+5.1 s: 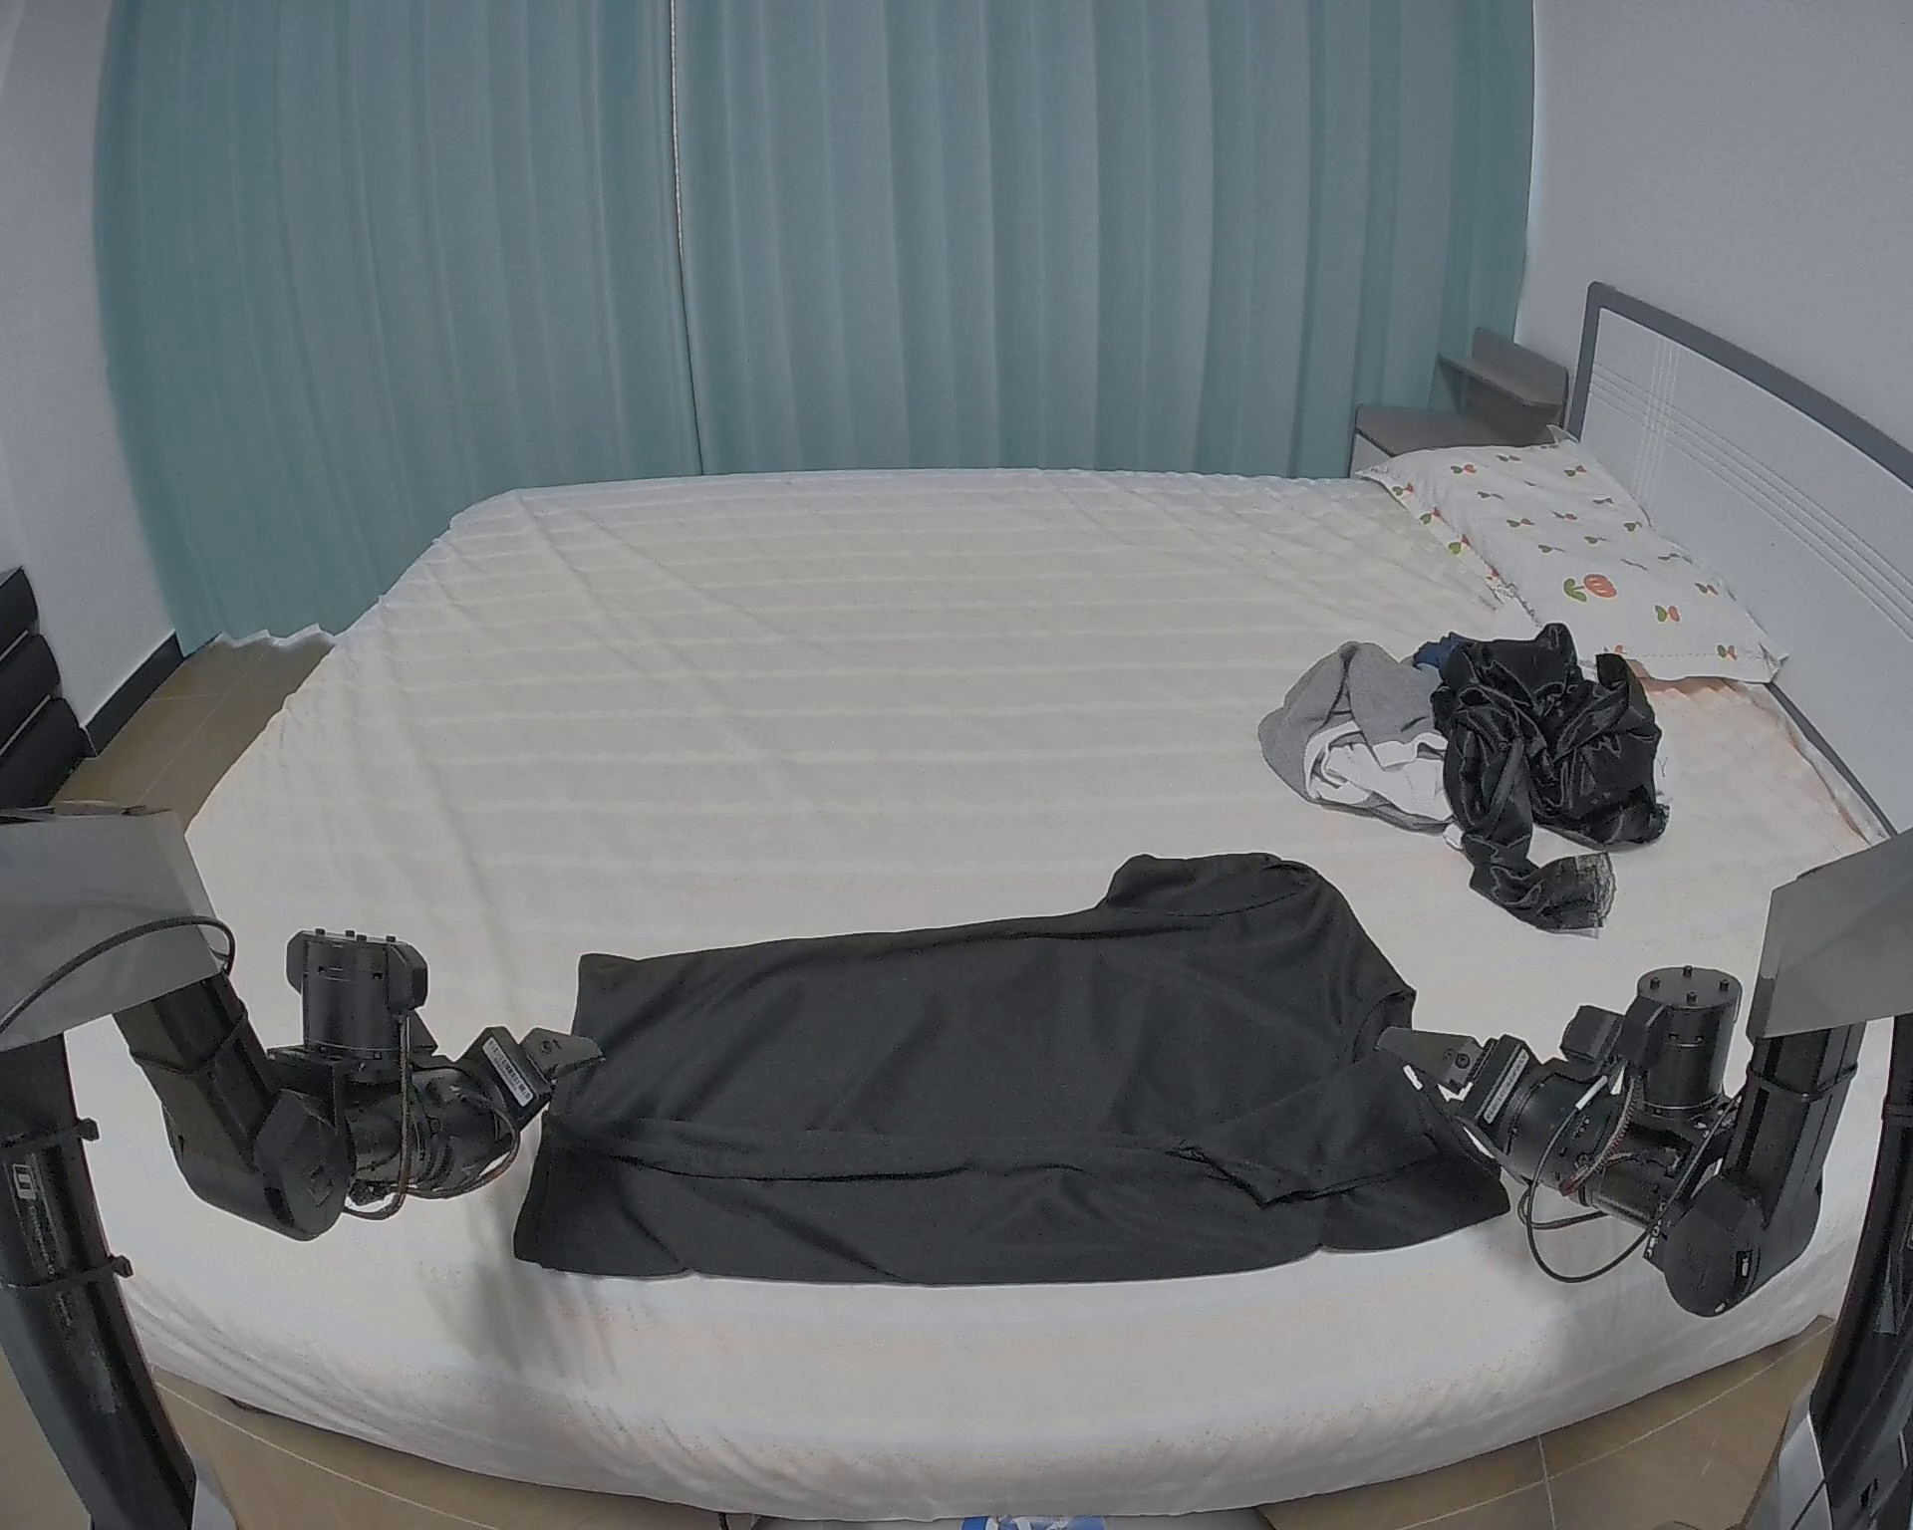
robot's left gripper: (519, 1137)/(602, 1054) (558, 1133)/(619, 1078) (562, 1102)/(566, 1097) (560, 1093)/(565, 1088) (559, 1098)/(563, 1093) (559, 1099)/(563, 1094) (560, 1099)/(563, 1094) (557, 1101)/(561, 1096) (557, 1103)/(561, 1098) (522, 1143)/(595, 1052) (526, 1139)/(587, 1038)
robot's right gripper: (1391, 1033)/(1453, 1100) (1385, 1063)/(1449, 1127) (1385, 1067)/(1450, 1131) (1399, 1028)/(1466, 1091) (1374, 1016)/(1450, 1055) (1345, 1025)/(1421, 1058) (1386, 1057)/(1390, 1058) (1414, 1018)/(1418, 1020) (1409, 1011)/(1413, 1013) (1395, 973)/(1462, 1027) (1375, 1021)/(1424, 1121)

